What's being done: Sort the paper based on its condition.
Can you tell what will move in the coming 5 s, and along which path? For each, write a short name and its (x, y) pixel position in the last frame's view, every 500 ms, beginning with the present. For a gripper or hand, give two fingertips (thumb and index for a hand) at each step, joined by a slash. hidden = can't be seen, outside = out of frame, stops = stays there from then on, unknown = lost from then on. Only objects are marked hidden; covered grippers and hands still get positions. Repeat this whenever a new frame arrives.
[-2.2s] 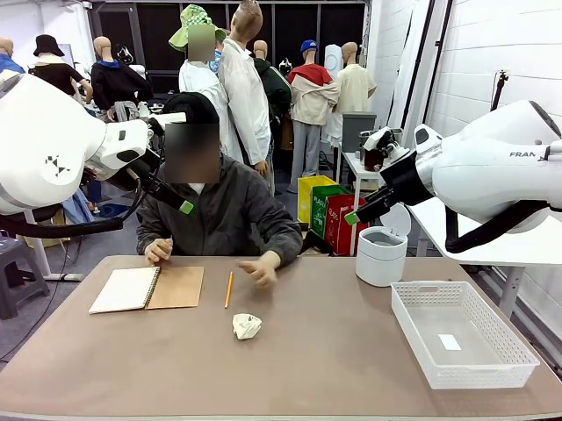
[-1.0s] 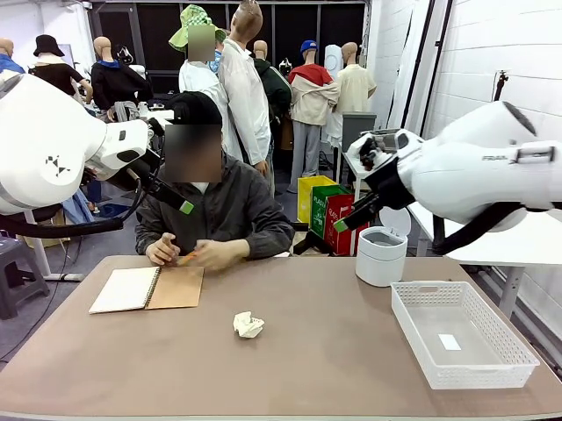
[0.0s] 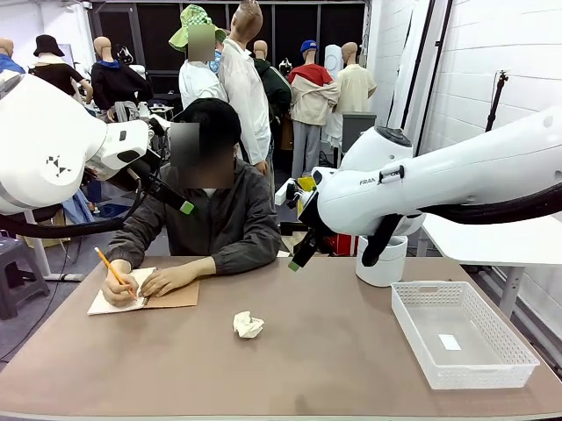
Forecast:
robot's right gripper: (306, 245)/(292, 267) (306, 244)/(292, 267) (287, 258)/(274, 281) (267, 278)/(258, 302) (258, 292)/(250, 315) (258, 291)/(250, 315) (254, 302)/(246, 325) (249, 310)/(243, 332) (247, 314)/(243, 336) (244, 317)/(240, 339) (243, 323)/(240, 338)

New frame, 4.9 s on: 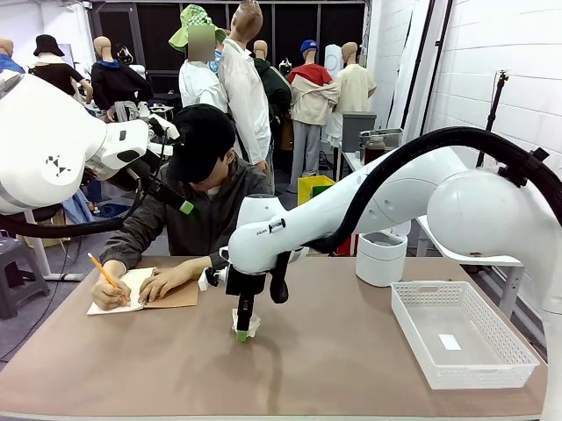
crumpled paper ball: (246, 324) (244, 325) (244, 325) (266, 282) (308, 249) (324, 235) (329, 235) (351, 220) (372, 214) (381, 217) (382, 225)
robot's right gripper: (244, 323)/(240, 339) (242, 326)/(240, 335) (242, 327)/(240, 334) (263, 288)/(261, 295) (317, 239)/(313, 246) (324, 237)/(320, 245) (330, 236)/(325, 244) (352, 221)/(347, 229) (376, 212)/(370, 219) (383, 216)/(377, 223) (382, 223)/(377, 231)

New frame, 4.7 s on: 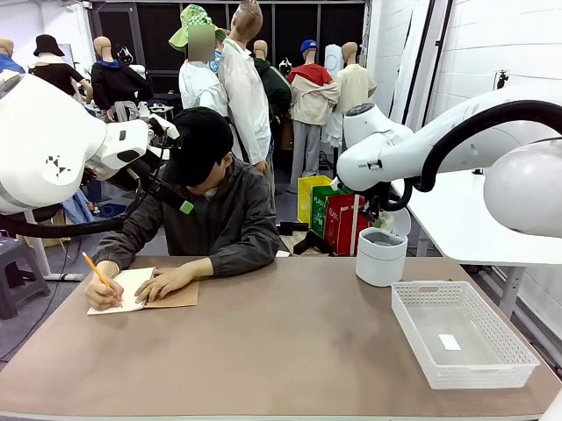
orange pencil: (102, 278) (101, 278) (101, 277) (97, 279) (97, 278) (97, 278) (95, 278) (90, 281) stops
hand on the left: (117, 292)/(117, 303) (116, 292)/(116, 303) (116, 292)/(116, 303) (113, 293)/(114, 303) (113, 293)/(114, 303) (112, 293)/(112, 303) (109, 293)/(109, 303) (105, 294)/(104, 303) stops
robot's right gripper: (383, 219)/(377, 226) (383, 226)/(377, 233) (385, 229)/(380, 236) (386, 226)/(377, 239) (386, 219)/(372, 239) (384, 217)/(371, 237) (384, 217)/(370, 236) (384, 217)/(370, 236) (371, 209)/(355, 227) (345, 211)/(331, 230) (339, 223)/(330, 244)

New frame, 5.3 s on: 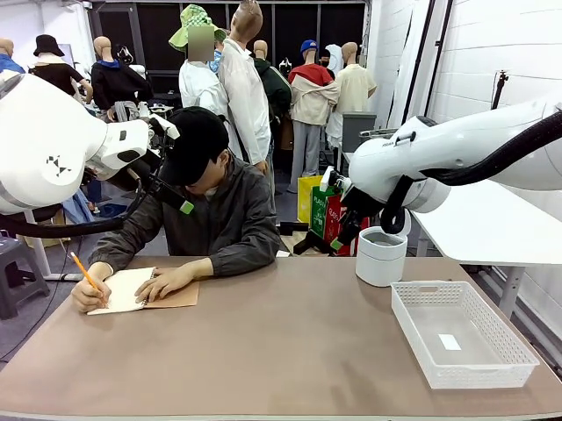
orange pencil: (90, 280) (89, 278) (85, 278) (81, 279) stops
hand on the left: (104, 294)/(103, 303) (103, 294)/(102, 303) (99, 294)/(98, 303) (95, 294)/(95, 303) (96, 295)/(96, 304) (95, 295)/(95, 304) (95, 295)/(94, 304) (93, 295)/(92, 304) stops
robot's right gripper: (341, 226)/(334, 247) (338, 224)/(329, 244) (330, 214)/(316, 229) (327, 218)/(316, 236) stops

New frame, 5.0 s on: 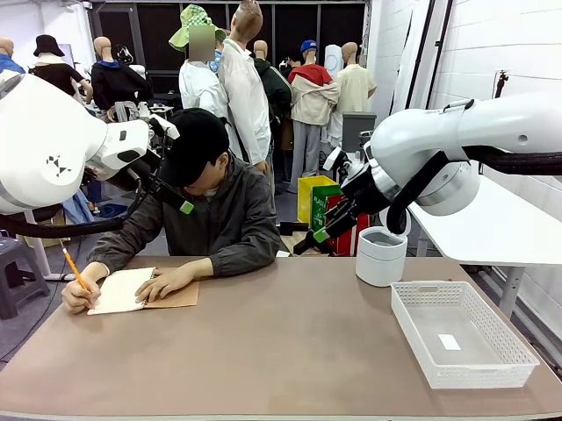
orange pencil: (79, 277) (99, 274) (154, 265) (201, 272) (221, 287) stops
flat white notebook sheet: (123, 290) (123, 290) (123, 290) (123, 290) (124, 288) (127, 284) (140, 267) (158, 233) (168, 223) (174, 236) (182, 222)
hand on the left: (91, 295)/(90, 304) (102, 286)/(100, 297) (141, 270)/(136, 285) (155, 272)/(152, 288) (141, 285)/(137, 302) (148, 281)/(142, 300) (167, 258)/(164, 274) (178, 216)/(184, 226) (170, 201)/(178, 207) (166, 218)/(171, 222) (165, 211)/(167, 216)
hand on the right: (154, 274)/(135, 295) (153, 267)/(142, 287) (166, 257)/(167, 272) (199, 266)/(202, 272) (203, 275)/(207, 282) (174, 273)/(170, 290) (165, 280)/(151, 301) (165, 280)/(151, 299) (165, 280)/(151, 299) (177, 264)/(161, 283) (208, 224)/(186, 244)

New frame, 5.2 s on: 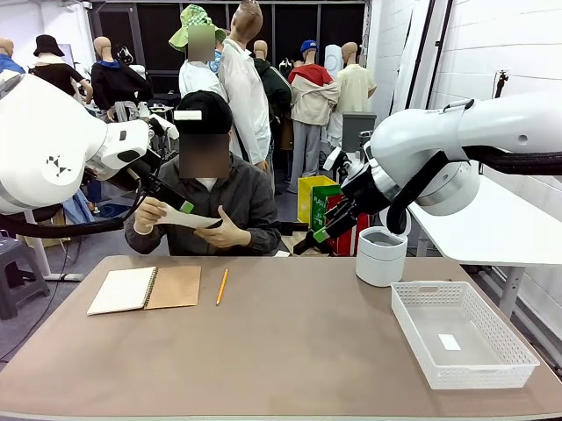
flat white notebook sheet: (185, 217) (216, 227) (247, 238) (278, 248) (281, 256) (287, 258) (291, 256) (293, 255) (296, 256) (298, 257) (299, 261)
hand on the left: (164, 208)/(166, 214) (156, 223)/(157, 230) (148, 239)/(149, 246) (140, 254)/(140, 262) (138, 248)/(135, 258) (142, 267)/(134, 273) (141, 282)/(133, 286) (140, 280)/(134, 287) stops
hand on the right: (220, 208)/(196, 229) (241, 222)/(222, 238) (261, 235)/(247, 246) (281, 249)/(273, 255) (285, 255)/(278, 262) (288, 257)/(282, 265) (289, 256)/(282, 264) (290, 256)/(282, 263) (291, 257)/(282, 263) (293, 258)/(284, 264) (295, 261)/(288, 267)
robot's right gripper: (328, 220)/(316, 238) (328, 220)/(316, 238) (328, 220)/(316, 238) (328, 220)/(316, 238) (336, 230)/(316, 237) (341, 253)/(317, 244) (341, 253)/(316, 244) (338, 266)/(315, 243) (336, 271)/(319, 239) (334, 285)/(321, 250) (329, 287)/(322, 251)

